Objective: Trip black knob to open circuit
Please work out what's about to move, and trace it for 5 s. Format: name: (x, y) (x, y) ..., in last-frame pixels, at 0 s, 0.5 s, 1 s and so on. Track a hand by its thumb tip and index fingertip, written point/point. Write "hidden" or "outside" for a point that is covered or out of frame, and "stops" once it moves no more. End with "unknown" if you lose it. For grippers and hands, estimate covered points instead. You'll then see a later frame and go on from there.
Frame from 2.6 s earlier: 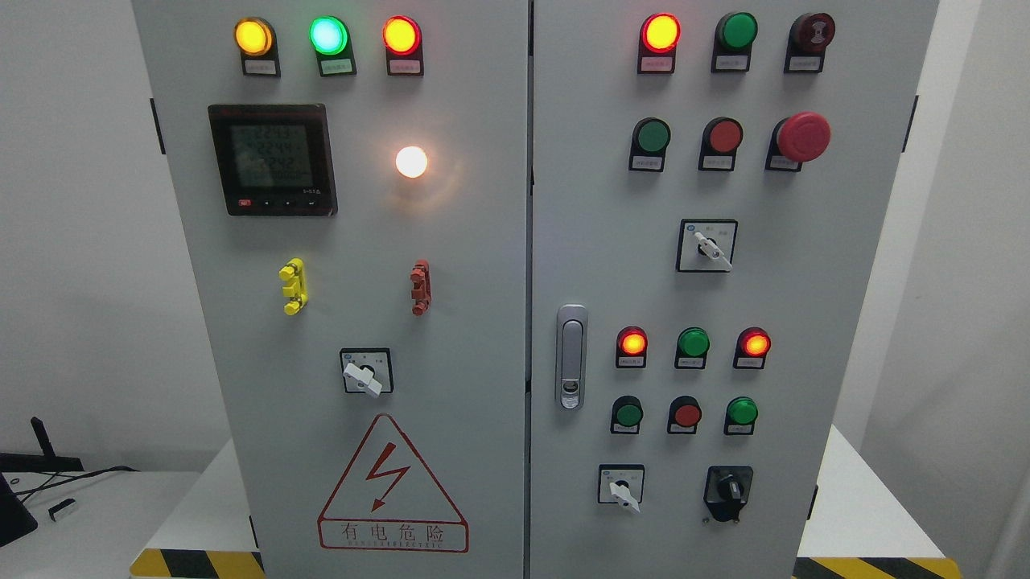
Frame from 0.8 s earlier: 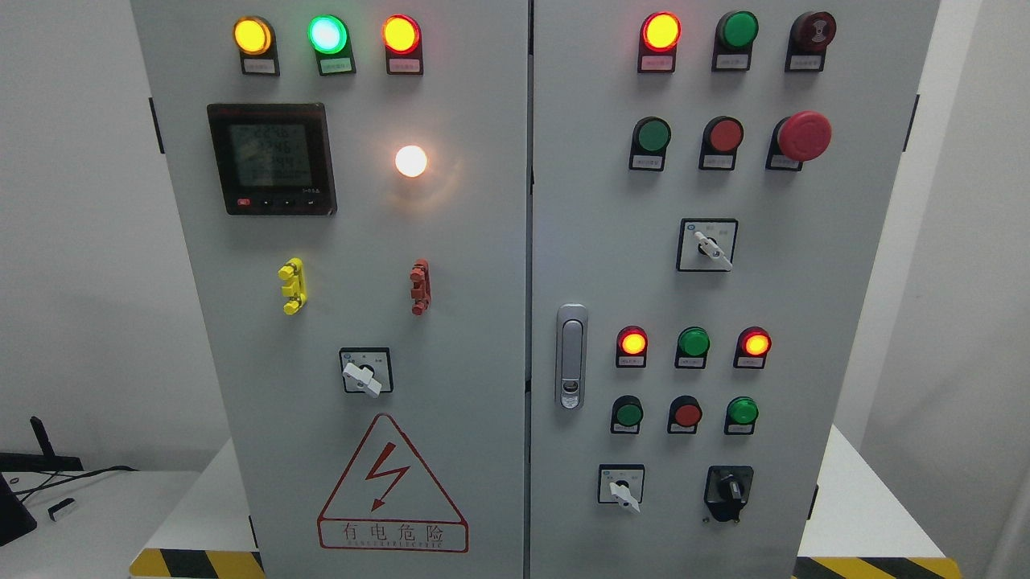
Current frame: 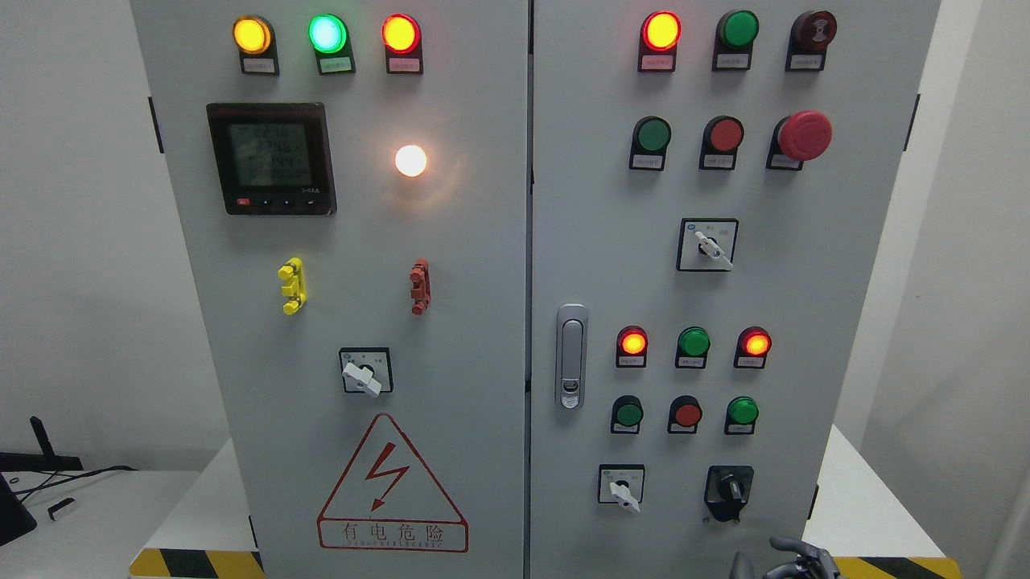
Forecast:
right hand: (740, 555)/(771, 540) (734, 536)/(763, 523) (734, 534)/(763, 522) (732, 529)/(761, 517) (727, 523)/(755, 513) (720, 518)/(748, 508) (716, 515)/(743, 506) stops

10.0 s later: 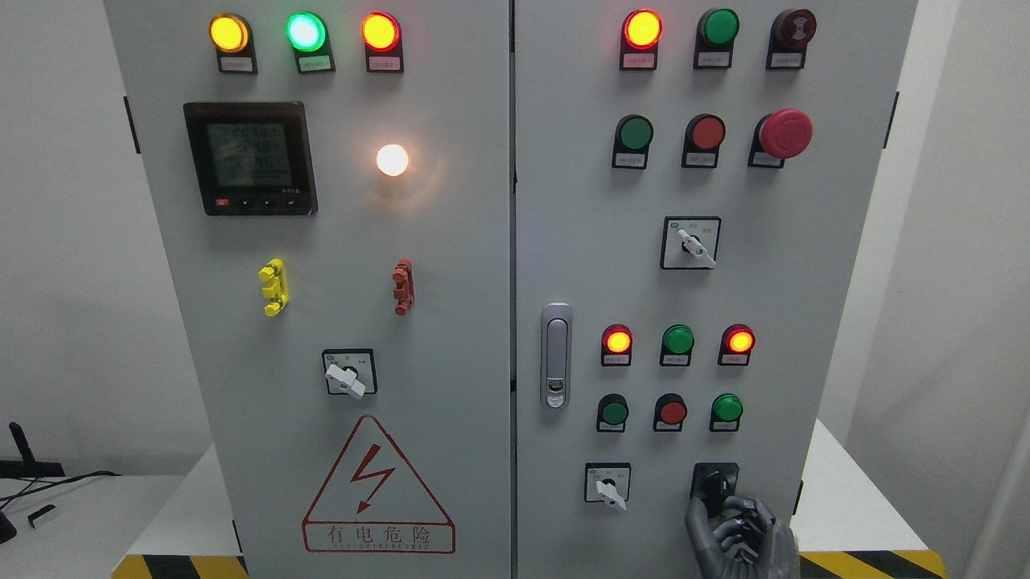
black rotary knob: (718, 489) (716, 487) (715, 487) (713, 487) (708, 486) (703, 486) stops
right hand: (697, 500)/(724, 500) (695, 499)/(721, 500) (694, 496)/(720, 499) (693, 495)/(719, 499) (690, 495)/(716, 497) (686, 494)/(712, 496) (684, 494)/(709, 497) stops

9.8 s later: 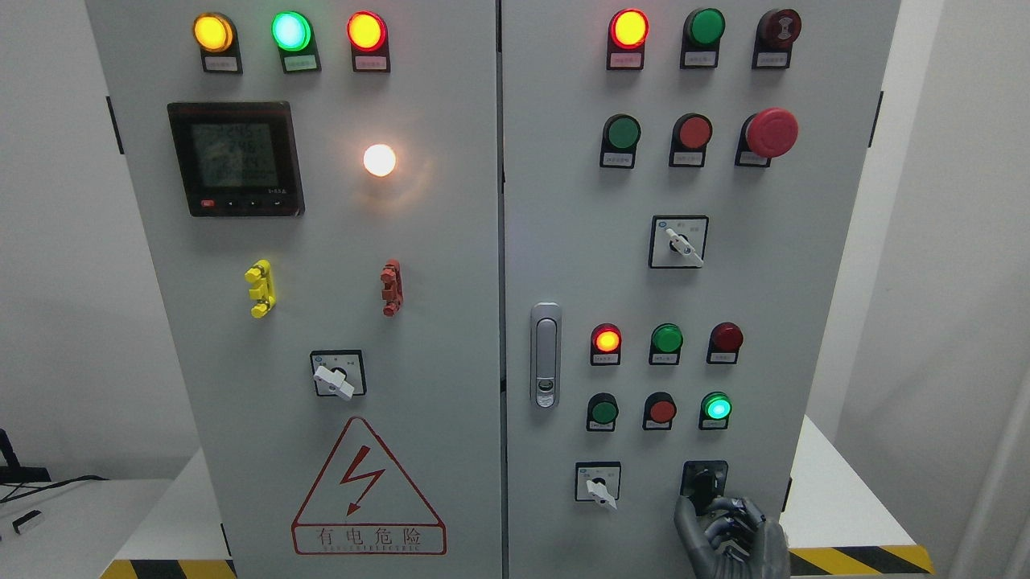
right hand: (684, 499)/(715, 502) (684, 499)/(715, 502) (684, 500)/(715, 502) (687, 500)/(716, 502) (690, 500)/(718, 502) (699, 500)/(723, 503) (704, 500)/(726, 502) (705, 501)/(727, 501) (706, 504)/(729, 503) (715, 519)/(738, 514) (732, 553)/(758, 534)

